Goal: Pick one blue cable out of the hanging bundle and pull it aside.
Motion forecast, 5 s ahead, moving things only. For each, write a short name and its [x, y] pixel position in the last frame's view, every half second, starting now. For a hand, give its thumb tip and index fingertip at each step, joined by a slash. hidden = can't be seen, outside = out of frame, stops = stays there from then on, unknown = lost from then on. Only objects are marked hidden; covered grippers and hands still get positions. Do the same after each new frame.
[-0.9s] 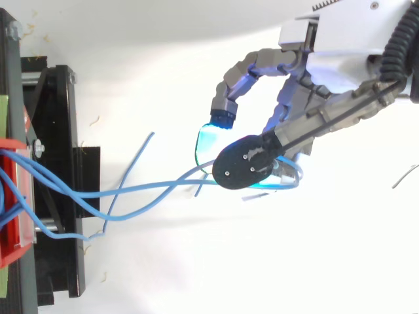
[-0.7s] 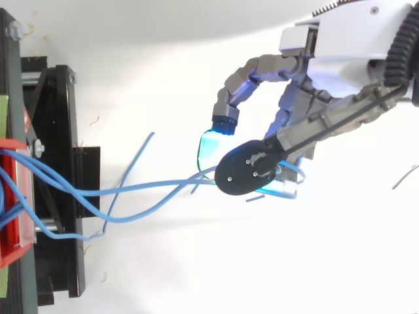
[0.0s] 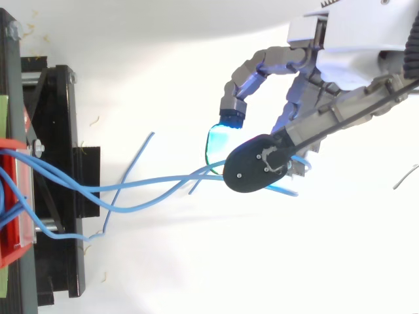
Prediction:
blue cable: [178, 185] [186, 198] [187, 187] [187, 184] [191, 182] [188, 181] [186, 180] [176, 192] [156, 221] [145, 226] [134, 231]
kinked blue cable: [164, 179] [175, 191] [177, 181] [167, 176] [174, 175] [177, 175] [181, 175] [173, 187] [148, 217] [136, 225] [124, 234]
five-fingered robot hand: [229, 180]/[219, 175] [249, 203]/[242, 200] [263, 208]/[251, 203] [255, 195]/[251, 200] [252, 195]/[255, 204] [262, 197]/[261, 202] [271, 200]/[267, 200] [263, 209]/[254, 204] [230, 230]/[212, 218] [225, 234]/[204, 225] [220, 237]/[195, 232]

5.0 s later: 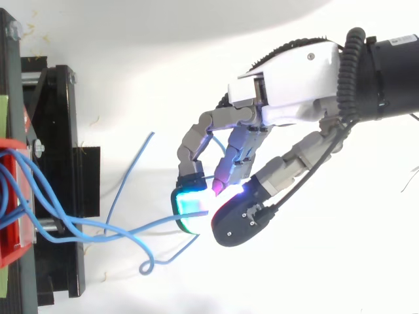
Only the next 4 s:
blue cable: [134, 231] [144, 215] [155, 200] [151, 205] [147, 210] stops
kinked blue cable: [124, 234] [137, 215] [151, 197] [143, 203] [136, 208] stops
five-fingered robot hand: [220, 237]/[195, 232] [245, 217]/[213, 212] [270, 196]/[232, 192] [265, 201]/[224, 197] [260, 206]/[216, 202] stops

